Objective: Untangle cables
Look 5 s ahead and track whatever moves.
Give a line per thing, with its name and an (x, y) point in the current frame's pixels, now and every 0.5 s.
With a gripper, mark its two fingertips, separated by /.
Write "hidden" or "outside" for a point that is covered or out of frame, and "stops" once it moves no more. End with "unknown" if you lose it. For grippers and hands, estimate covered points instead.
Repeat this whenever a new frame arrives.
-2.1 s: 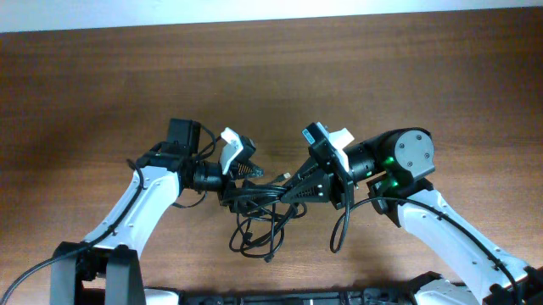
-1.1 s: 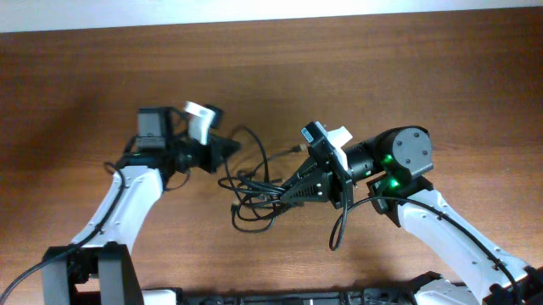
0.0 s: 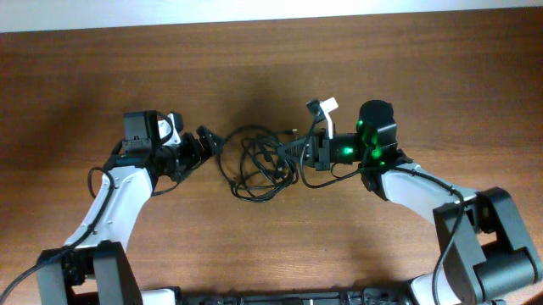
black cable 1: (259, 164) (263, 169) (255, 156) (246, 141) (236, 127) (223, 125) (217, 123) (229, 127) (240, 132) (242, 144) (219, 157)
black cable 2: (257, 164) (262, 169) (254, 155) (243, 138) (230, 123) (217, 119) (211, 117) (223, 123) (234, 129) (234, 142) (214, 155)
black cable 3: (261, 168) (265, 174) (258, 162) (250, 149) (241, 136) (231, 135) (226, 133) (236, 136) (247, 138) (250, 152) (226, 172)
robot's left gripper: (200, 162)/(224, 141) (214, 125)/(242, 147) (260, 145)/(278, 176) (264, 142)/(264, 143) (201, 107)/(201, 108) (184, 112)/(184, 112) (175, 111)/(175, 111) (178, 121)/(178, 121) (199, 124)/(200, 124) (209, 149)/(209, 149) (184, 143)/(184, 142)
robot's right gripper: (279, 150)/(279, 150) (280, 166)/(280, 166) (282, 170)/(282, 170) (285, 174)/(280, 168) (317, 138)/(314, 127) (352, 101)/(359, 95) (347, 97)/(370, 98) (253, 176)/(273, 147) (262, 141)/(262, 141) (329, 130)/(329, 129) (338, 127)/(359, 126)

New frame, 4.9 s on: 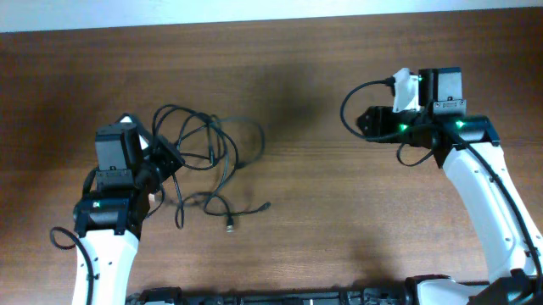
black cable 1: (210, 157) (244, 159) (246, 161) (256, 165) (257, 168) (257, 169) (259, 169) (261, 168) (265, 170) (267, 174) (267, 176)
black cable 2: (205, 154) (238, 157) (240, 159) (251, 163) (252, 166) (252, 168) (253, 169) (254, 171) (259, 174) (262, 175) (265, 176)
black cable 3: (217, 171) (251, 174) (253, 175) (261, 178) (261, 180) (262, 180) (263, 181) (264, 182) (268, 181) (271, 180) (273, 180)
robot's left gripper: (173, 149)/(173, 148) (209, 141)/(209, 141) (218, 144)/(218, 144) (228, 148)/(229, 148) (235, 151)/(235, 151) (227, 148)/(227, 148) (254, 150)/(255, 150) (223, 156)/(224, 156) (252, 152)/(252, 152) (241, 141)/(258, 146) (255, 134)/(255, 134)
robot's right gripper: (357, 122)/(380, 123) (287, 136)/(301, 132) (254, 159)/(269, 158) (271, 143)/(272, 143) (292, 124)/(303, 127) (256, 149)/(269, 150) (258, 137)/(261, 138) (275, 130)/(275, 130) (308, 124)/(322, 131) (320, 140)/(347, 149) (322, 148)/(352, 154)

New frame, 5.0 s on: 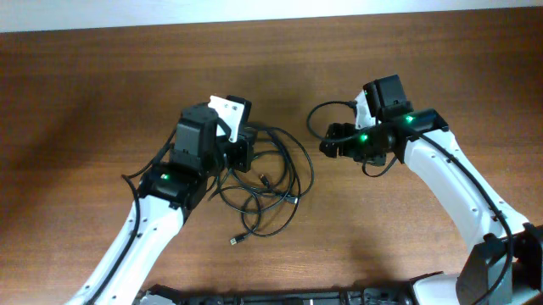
black cable 1: (267, 176) (270, 174) (284, 152) (319, 134) (351, 118) (419, 106) (487, 127) (515, 151) (516, 169) stops
black cable 2: (265, 176) (265, 176) (270, 168) (299, 158) (300, 159) (295, 162) (292, 164) (290, 164) (288, 166) stops
black cable 3: (273, 180) (273, 180) (276, 171) (304, 161) (305, 161) (303, 161) (302, 161) stops
robot's left gripper: (255, 134)/(255, 134) (262, 136)/(262, 136) (232, 142)/(265, 152) (253, 150)/(281, 154) (269, 167)/(271, 167) (246, 176)/(246, 176) (243, 174)/(243, 174) (243, 171)/(245, 170) (233, 169)/(258, 165) (226, 172)/(262, 167) (225, 149)/(263, 144)
robot's right gripper: (322, 148)/(352, 154) (284, 142)/(289, 136) (316, 117)/(317, 117) (364, 104)/(364, 104) (423, 56)/(423, 56) outside outside outside outside (431, 115)/(472, 132) (347, 159)/(384, 159)

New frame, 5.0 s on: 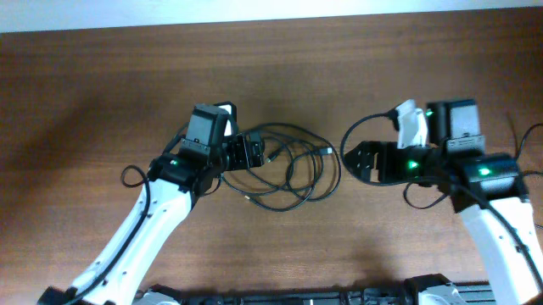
black cable 2: (284, 169) (283, 169) (283, 169) (284, 171) (286, 173) (287, 174) (287, 174) (288, 174) (289, 174) (292, 174) (267, 161)
black cable 3: (299, 164) (299, 164) (299, 164) (304, 166) (311, 169) (312, 171) (312, 162) (312, 158) (314, 155) (316, 154) (318, 169)
robot's left gripper: (225, 149)/(263, 144) (219, 160)/(259, 155) (219, 160)/(259, 155) (219, 160)/(259, 155) (219, 160)/(259, 155) (219, 160)/(259, 155) (219, 160)/(259, 155) (219, 160)/(259, 155) (222, 165)/(258, 156) (259, 188)/(266, 186) (223, 158)/(223, 158)
robot's right gripper: (347, 159)/(384, 159) (327, 168)/(359, 172) (328, 168)/(346, 170) (352, 159)/(353, 159) (350, 148)/(350, 148) (354, 160)/(354, 160) (355, 137)/(356, 137) (361, 133)/(361, 133) (353, 117)/(353, 117) (352, 120)/(353, 120) (394, 166)/(398, 167)

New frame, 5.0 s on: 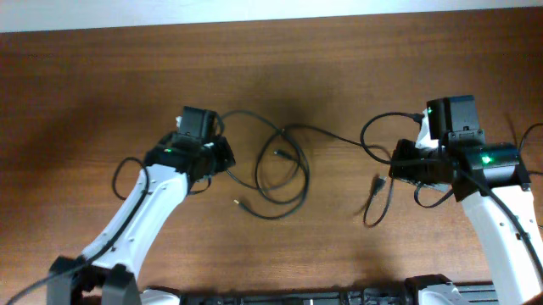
black cable 2: (267, 161) (273, 148) (279, 134) (272, 127) (267, 125) (261, 125) (286, 110) (353, 68) (400, 63) (441, 67) (454, 47)
black cable 3: (318, 169) (310, 171) (305, 177) stops
robot's left gripper: (223, 158)/(223, 158) (242, 139)/(242, 139) (246, 109)/(246, 109) (233, 104)/(233, 104) (232, 108)/(232, 108) (235, 111)/(235, 111) (225, 124)/(242, 112) (209, 151)/(240, 128) (207, 156)/(239, 133) stops
robot's right gripper: (394, 166)/(398, 167) (372, 156)/(396, 165) (345, 149)/(365, 156) (302, 157)/(316, 144) (275, 147)/(301, 115) (277, 126)/(284, 117) (283, 121)/(283, 121) (363, 63)/(363, 62) (486, 32)/(486, 32) (470, 75)/(470, 75) (465, 38)/(465, 38)

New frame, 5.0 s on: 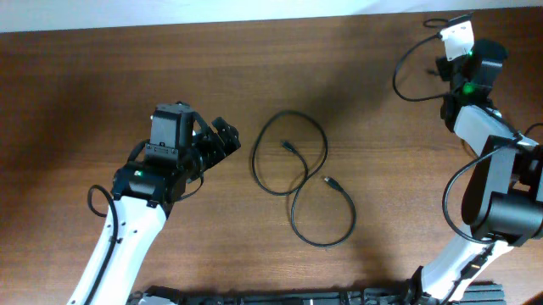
black cable 2: (454, 47) (522, 42) (505, 68) (501, 71) (497, 75) (494, 78) stops
black cable 3: (304, 178) (304, 178) (304, 178) (304, 178) (304, 178) (304, 178) (304, 178) (304, 178) (304, 178) (304, 178) (338, 127)
robot's left gripper: (204, 155)/(236, 131) (206, 158)/(237, 134) (206, 159)/(237, 135) (206, 159)/(237, 135) (212, 158)/(247, 139) (250, 153)/(285, 163) (261, 162)/(294, 174) (205, 146)/(249, 156) (200, 148)/(245, 158) stops
robot's right gripper: (465, 38)/(465, 38) outside (484, 64)/(526, 53) (479, 38)/(527, 32) (402, 40)/(450, 29) (412, 69)/(462, 77) (374, 123)/(414, 132) (295, 176)/(322, 177) (291, 179)/(308, 182) (307, 176)/(307, 176) (353, 91)/(353, 91)

